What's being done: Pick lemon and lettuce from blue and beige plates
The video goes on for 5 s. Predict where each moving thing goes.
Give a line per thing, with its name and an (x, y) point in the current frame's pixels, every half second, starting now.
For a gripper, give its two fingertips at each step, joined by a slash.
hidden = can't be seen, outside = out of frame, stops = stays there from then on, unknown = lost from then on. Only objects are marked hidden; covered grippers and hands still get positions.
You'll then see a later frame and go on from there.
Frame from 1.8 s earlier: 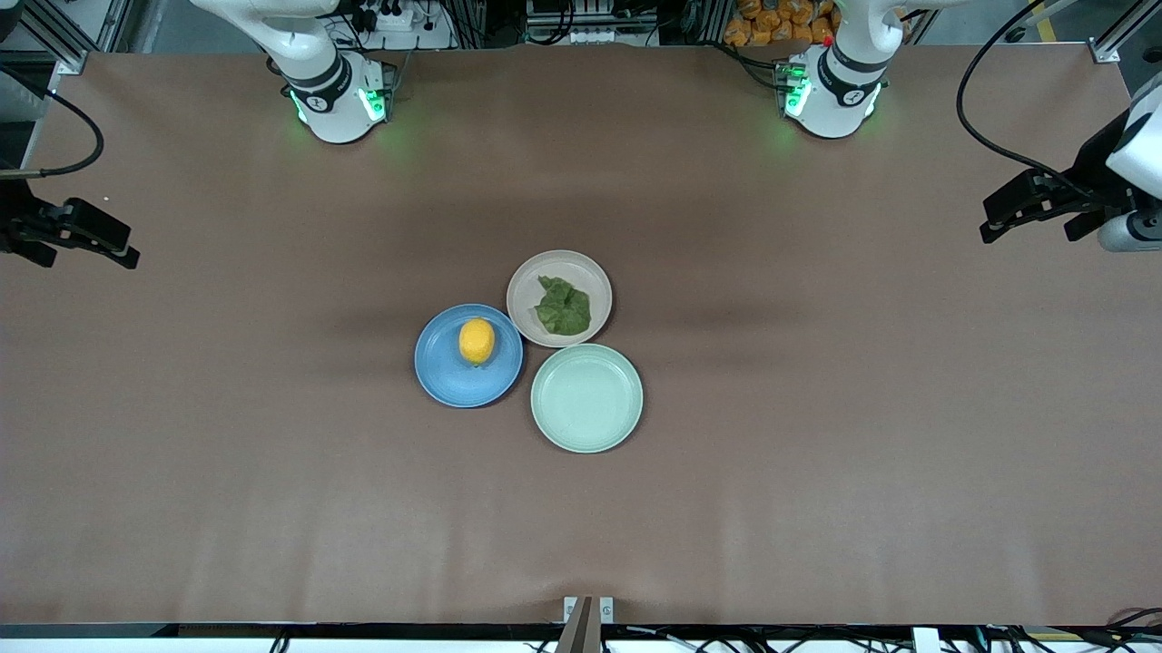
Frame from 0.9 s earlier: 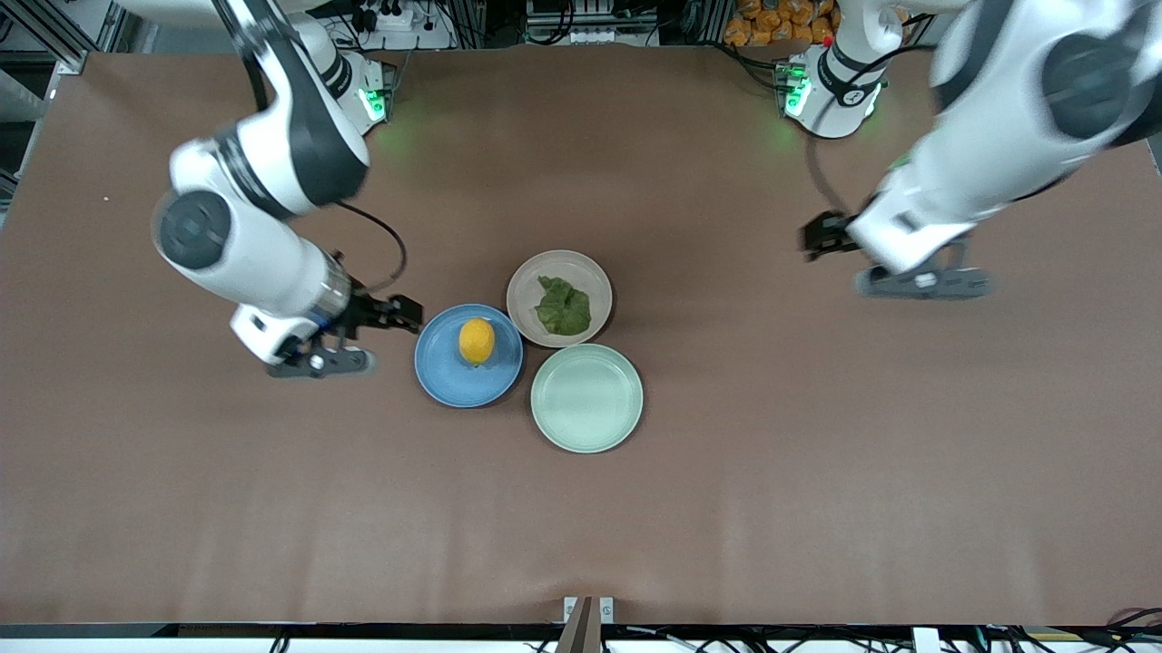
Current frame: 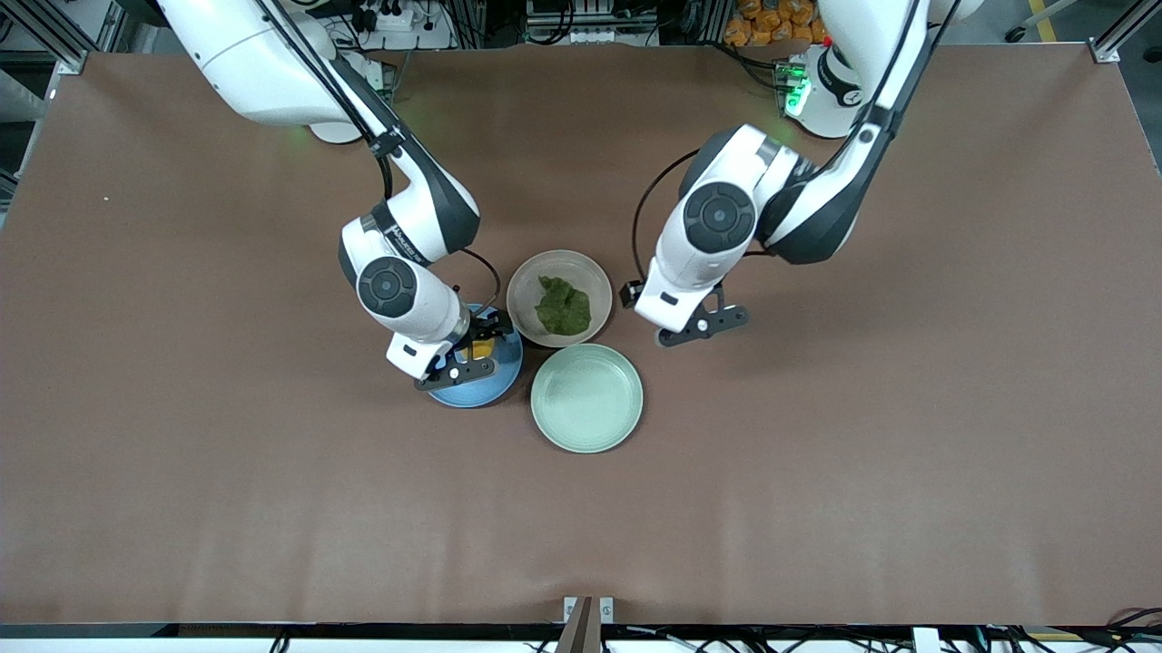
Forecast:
yellow lemon: (476, 341) (476, 341) (475, 341) (469, 345) (451, 351) (371, 361) (284, 361) (282, 350) (294, 346) stops
green lettuce leaf: (563, 307) (563, 307) (563, 307) (563, 307) (563, 307) (565, 304) hidden hidden (797, 346) (820, 353) (852, 369)
robot's left gripper: (639, 302)/(690, 287) (589, 317)/(634, 299) (562, 334)/(604, 314) (545, 321)/(587, 304) (545, 315)/(587, 302) (553, 313)/(583, 305) (568, 307)/(571, 307) (600, 307)/(602, 306) (749, 347)/(751, 347) (815, 363)/(817, 363) (850, 372)/(854, 372)
robot's right gripper: (453, 348)/(500, 336) (454, 346)/(501, 336) (452, 345)/(498, 337) (454, 348)/(486, 342) (449, 351)/(481, 344) (357, 366)/(392, 362) (252, 365)/(286, 366) (267, 353)/(297, 354) (271, 353)/(306, 355) (218, 377)/(268, 379) (139, 346)/(205, 342)

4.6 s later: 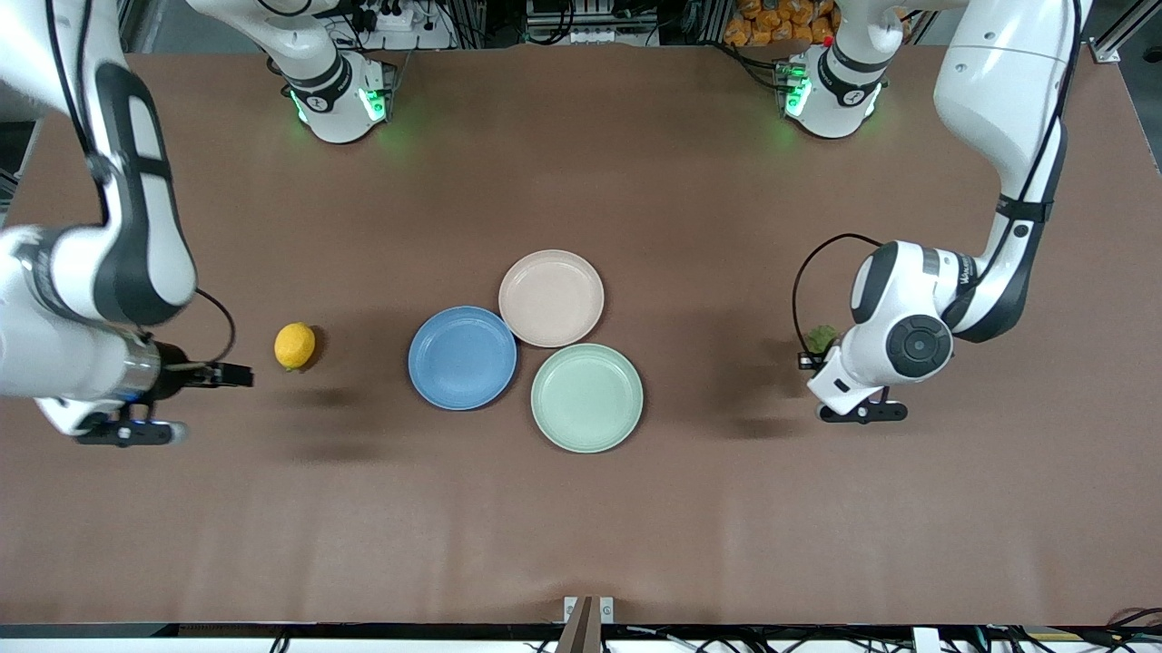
green lettuce leaf: (830, 355) (861, 374) stops
robot's left gripper: (823, 364)/(825, 364) (855, 375)/(868, 376) (854, 386)/(907, 391) (898, 355)/(964, 360) (959, 293)/(1038, 296) (983, 244)/(1063, 246) (986, 233)/(1065, 234) stops
robot's right gripper: (191, 381)/(246, 381) (122, 321)/(192, 315) (83, 266)/(164, 258) (80, 273)/(160, 266) (79, 267)/(159, 261) (72, 262)/(153, 260) (44, 260)/(125, 261) stops

